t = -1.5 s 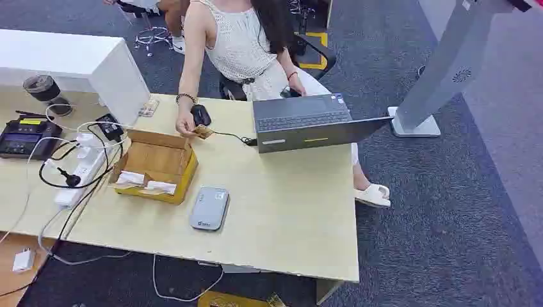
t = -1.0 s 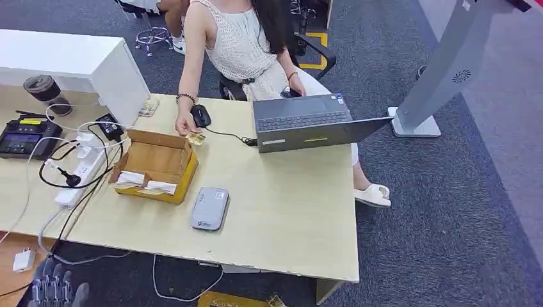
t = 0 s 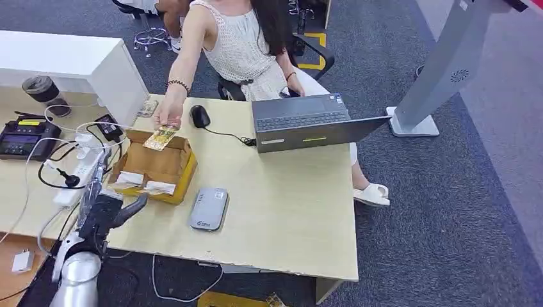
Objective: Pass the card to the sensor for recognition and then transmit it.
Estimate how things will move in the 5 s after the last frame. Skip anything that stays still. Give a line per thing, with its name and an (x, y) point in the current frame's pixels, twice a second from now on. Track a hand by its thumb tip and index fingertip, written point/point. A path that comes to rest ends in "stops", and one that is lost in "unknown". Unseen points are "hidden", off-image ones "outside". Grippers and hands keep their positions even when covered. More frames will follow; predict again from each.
gold printed card: (160, 138) (147, 131) (134, 124) (122, 116) (116, 105) (127, 114) hidden (204, 178) hidden hidden hidden
smartphone: (290, 93) (290, 93) (290, 93) (290, 93) (290, 93) (293, 89) (288, 78) (285, 76) stops
five-fingered robot hand: (145, 196)/(109, 153) (136, 173)/(110, 121) (128, 149)/(112, 90) (121, 127)/(115, 70) (121, 111)/(120, 91) (136, 118)/(137, 108) (203, 169)/(206, 159) (210, 181)/(214, 170) (208, 198)/(211, 187) (185, 157)/(188, 146) (152, 113)/(154, 102)
human hand on the left: (164, 124)/(159, 129) (146, 118)/(143, 123) (129, 112)/(127, 116) (116, 106)/(115, 110) (120, 100)/(120, 107) (226, 75)/(226, 83) (278, 81)/(277, 87) (277, 78)/(275, 86) stops
human hand on the right: (293, 89)/(301, 95) (292, 89)/(301, 95) (291, 89)/(300, 95) (291, 89)/(300, 95) (291, 88)/(300, 95) (289, 82)/(301, 88) (286, 70)/(298, 75) (285, 70)/(296, 75) stops

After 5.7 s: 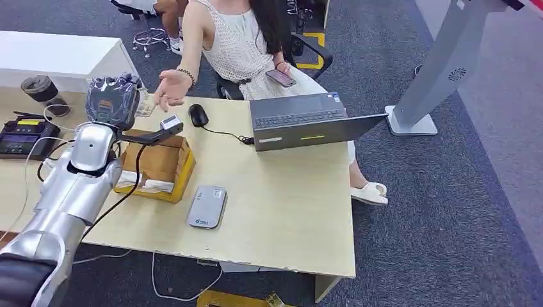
gold printed card: (136, 90) (150, 89) (199, 126) (197, 139) stops
five-fingered robot hand: (137, 95)/(139, 83) (144, 99)/(146, 74) (169, 162)/(174, 114) (166, 207)/(168, 158) (155, 212)/(153, 164) (153, 205)/(148, 159) (149, 201)/(141, 155) (147, 202)/(138, 157) (145, 205)/(137, 159) (147, 197)/(141, 161) (145, 190)/(146, 178)
human hand on the left: (160, 75)/(155, 102) (150, 86)/(145, 92) (201, 104)/(194, 110) (245, 89)/(243, 95) (274, 78)/(275, 84) (273, 79)/(271, 85) (273, 79)/(272, 84) stops

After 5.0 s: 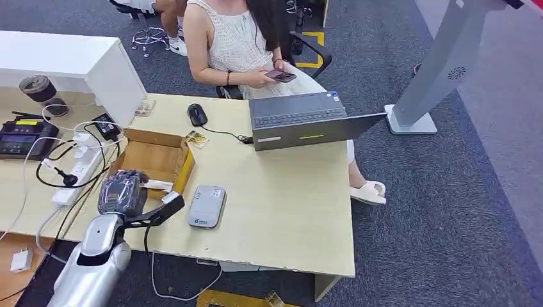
gold printed card: (152, 191) (150, 185) (153, 181) (163, 172) stops
smartphone: (281, 76) (284, 84) (286, 93) stops
five-fingered robot hand: (145, 190)/(146, 178) (144, 188)/(144, 178) (145, 175)/(143, 165) (152, 128)/(146, 121) (154, 109)/(148, 103) (169, 137)/(165, 132) (191, 193)/(186, 181) (188, 227)/(175, 195) (156, 238)/(134, 190) (126, 226)/(108, 178) (127, 207)/(114, 160)
human hand on the left: (273, 75)/(276, 82) (244, 81)/(244, 87) (191, 94)/(182, 98) (166, 116)/(148, 114) (185, 120)/(174, 122) (186, 123)/(177, 129) (189, 131)/(182, 137) (187, 130)/(181, 136) (190, 129)/(186, 137) stops
human hand on the right: (280, 70)/(288, 75) (286, 78)/(295, 85) (289, 86)/(299, 92) stops

